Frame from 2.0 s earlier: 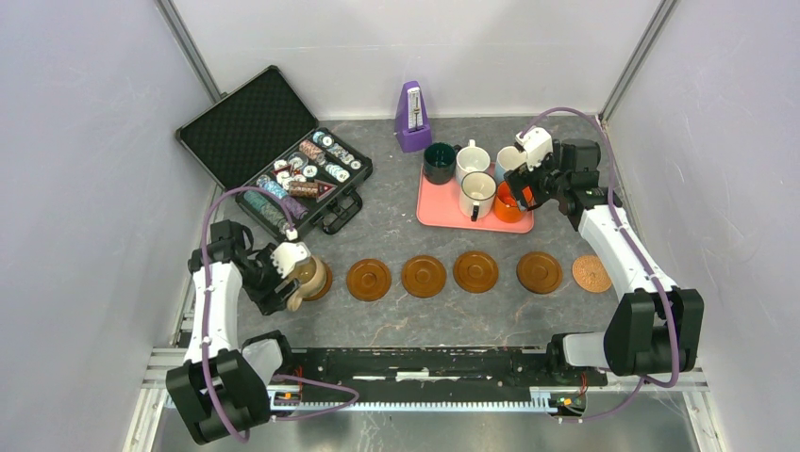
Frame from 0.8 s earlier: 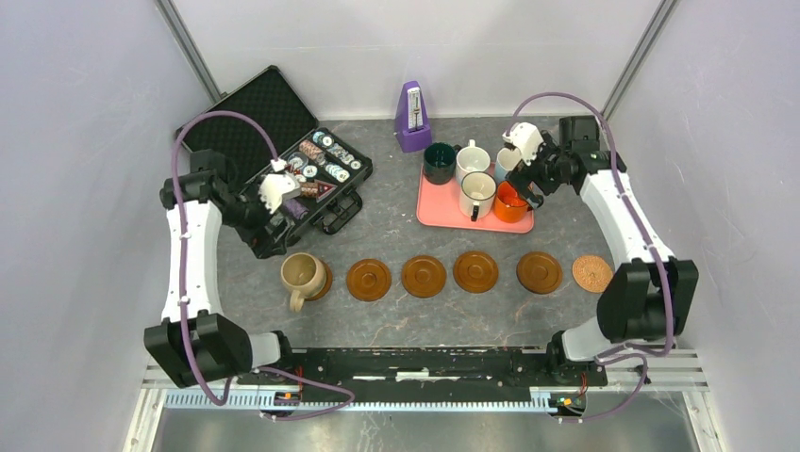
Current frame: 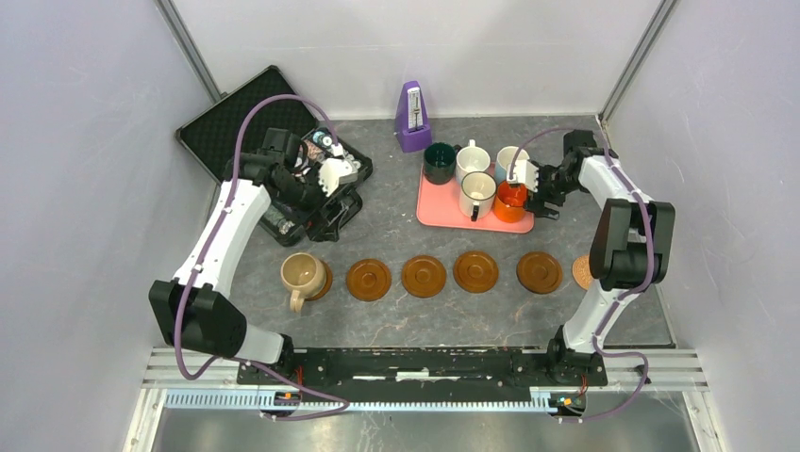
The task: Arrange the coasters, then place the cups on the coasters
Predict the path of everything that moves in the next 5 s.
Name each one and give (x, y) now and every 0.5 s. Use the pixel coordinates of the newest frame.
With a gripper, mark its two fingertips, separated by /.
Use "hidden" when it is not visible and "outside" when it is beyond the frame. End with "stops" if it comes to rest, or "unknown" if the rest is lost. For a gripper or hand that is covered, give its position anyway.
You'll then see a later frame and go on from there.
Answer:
orange mug: (510, 204) (514, 206) (536, 208) (582, 222) (599, 248) (600, 257) (601, 264) stops
robot's left gripper: (323, 211)/(338, 238) (325, 209)/(340, 236) (329, 208)/(344, 235) (336, 209)/(351, 235) (341, 198)/(356, 225) (343, 197)/(357, 224) (344, 199)/(357, 226) (345, 198)/(358, 226) (345, 198)/(358, 226) (347, 199)/(360, 227) (351, 191)/(366, 217)
robot's right gripper: (535, 215)/(536, 188) (532, 206)/(532, 198) (547, 209)/(548, 206) (602, 247)/(606, 245) (612, 268)/(616, 267) (610, 280)/(614, 279) (607, 283)/(612, 282) (606, 287)/(614, 286) (596, 291)/(613, 287) (595, 285)/(632, 274) (594, 225)/(627, 207)

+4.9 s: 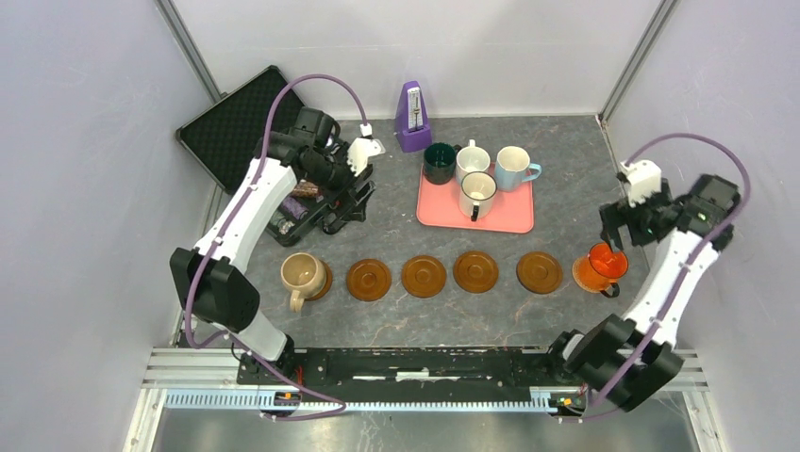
light blue mug: (514, 169) (514, 169) (514, 171) (515, 176) (517, 180) (521, 175) (525, 173) (531, 184) (540, 199) (553, 241) (551, 269)
robot's right gripper: (602, 233)/(637, 216) (562, 156)/(579, 127) (527, 162)/(532, 135) (528, 172)/(533, 145) (521, 165)/(528, 139) (524, 160)/(532, 139) (532, 155)/(532, 154) (539, 168)/(539, 168) (551, 185)/(551, 185) (563, 238)/(563, 238) (560, 254)/(560, 253)

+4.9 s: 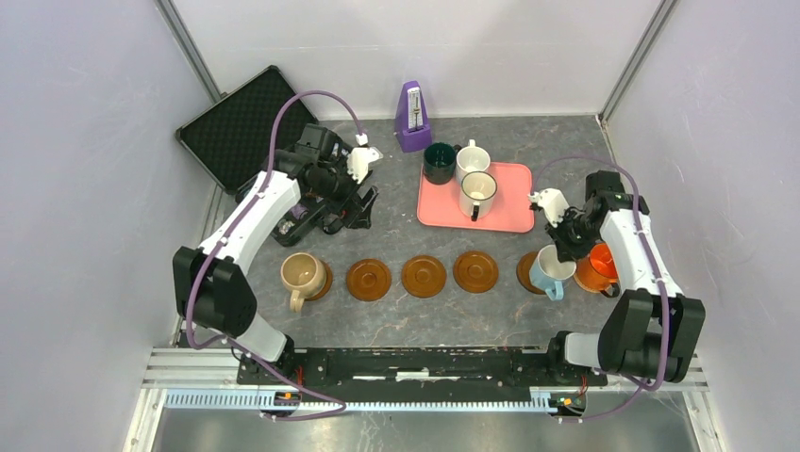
robot's left gripper: (351, 203)/(370, 225) (351, 203)/(370, 225) (351, 203)/(370, 225) (351, 203)/(370, 225) (350, 203)/(369, 225) (350, 204)/(370, 224) (350, 187)/(379, 201) (318, 187)/(353, 191) (298, 180)/(335, 185) stops
robot's right gripper: (560, 256)/(560, 256) (560, 251)/(560, 251) (560, 251)/(560, 251) (556, 253)/(561, 247) (552, 256)/(565, 240) (534, 221)/(553, 200) (507, 200)/(533, 184) (473, 213)/(498, 206) (473, 213)/(491, 210) (483, 224)/(496, 221) (484, 213)/(494, 210)

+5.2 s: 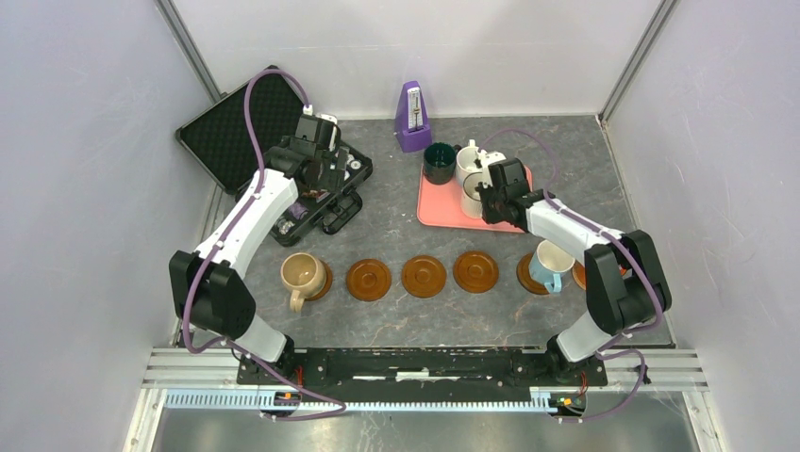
white mug with black rim and handle: (479, 195) (479, 225) (480, 251) (479, 257) stops
robot's right gripper: (488, 213)/(489, 212) (491, 229)/(493, 227) (495, 267)/(498, 265) (495, 272)/(497, 270) (489, 277)/(501, 263) (486, 264)/(501, 232) (506, 267)/(517, 245) (506, 280)/(517, 256) (505, 281)/(514, 258) (510, 263)/(513, 256) (504, 277)/(507, 267)

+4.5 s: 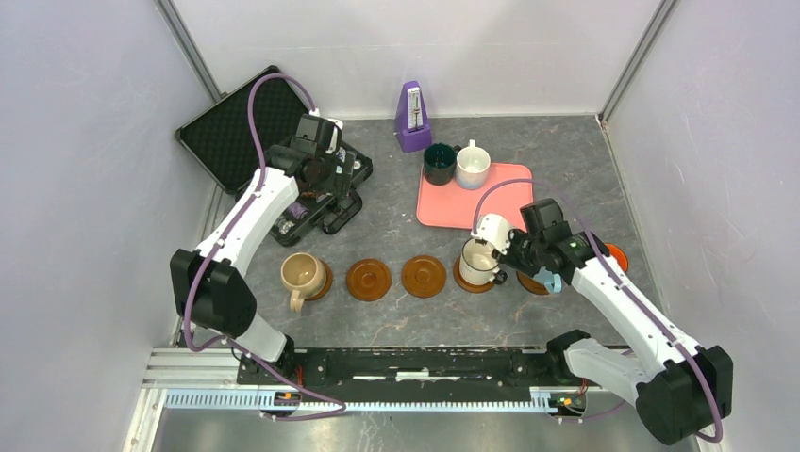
robot's left gripper: (306, 184)/(342, 191) (306, 184)/(341, 191) (306, 184)/(342, 191) (306, 184)/(342, 191) (309, 186)/(345, 192) (311, 187)/(346, 193) (311, 187)/(346, 193) (313, 187)/(348, 194) (331, 182)/(361, 196) (329, 180)/(360, 193) (323, 178)/(354, 191)
robot's right gripper: (509, 265)/(512, 258) (503, 278)/(507, 267) (499, 292)/(507, 269) (492, 292)/(506, 265) (504, 278)/(504, 278) (494, 279)/(495, 275) (491, 286)/(494, 276) (491, 297)/(495, 275) (485, 204)/(497, 178) (475, 131)/(498, 119) (471, 127)/(491, 120)

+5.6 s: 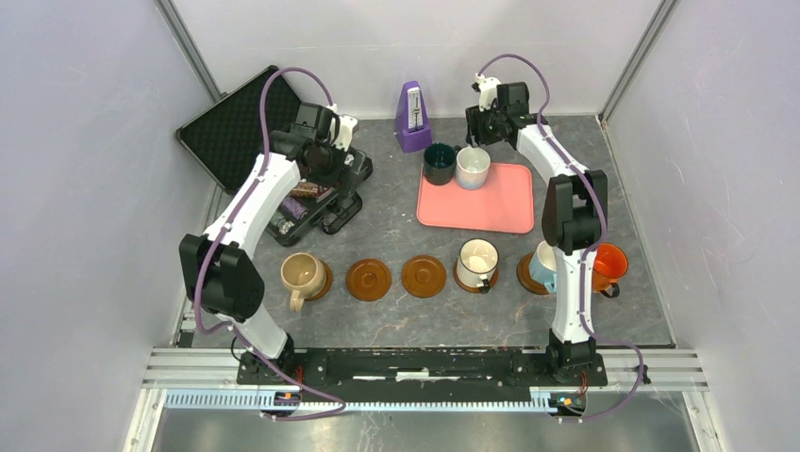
white mug with pale blue base: (472, 166) (474, 169) (477, 174) (493, 190) (498, 200) (498, 200) (498, 200) (498, 200) (498, 200) (493, 192) (459, 186)
robot's left gripper: (321, 179)/(352, 191) (321, 178)/(352, 190) (320, 178)/(351, 190) (320, 178)/(351, 190) (331, 179)/(361, 190) (374, 164)/(397, 183) (442, 171)/(451, 198) (471, 186)/(475, 213) (477, 194)/(479, 209) (470, 198)/(472, 203) (440, 199)/(443, 202)
robot's right gripper: (469, 139)/(484, 134) (473, 143)/(482, 140) (472, 148)/(479, 146) (470, 173)/(474, 171) (459, 198)/(464, 188) (478, 171)/(494, 152) (532, 157)/(558, 150) (540, 163)/(566, 159) stops

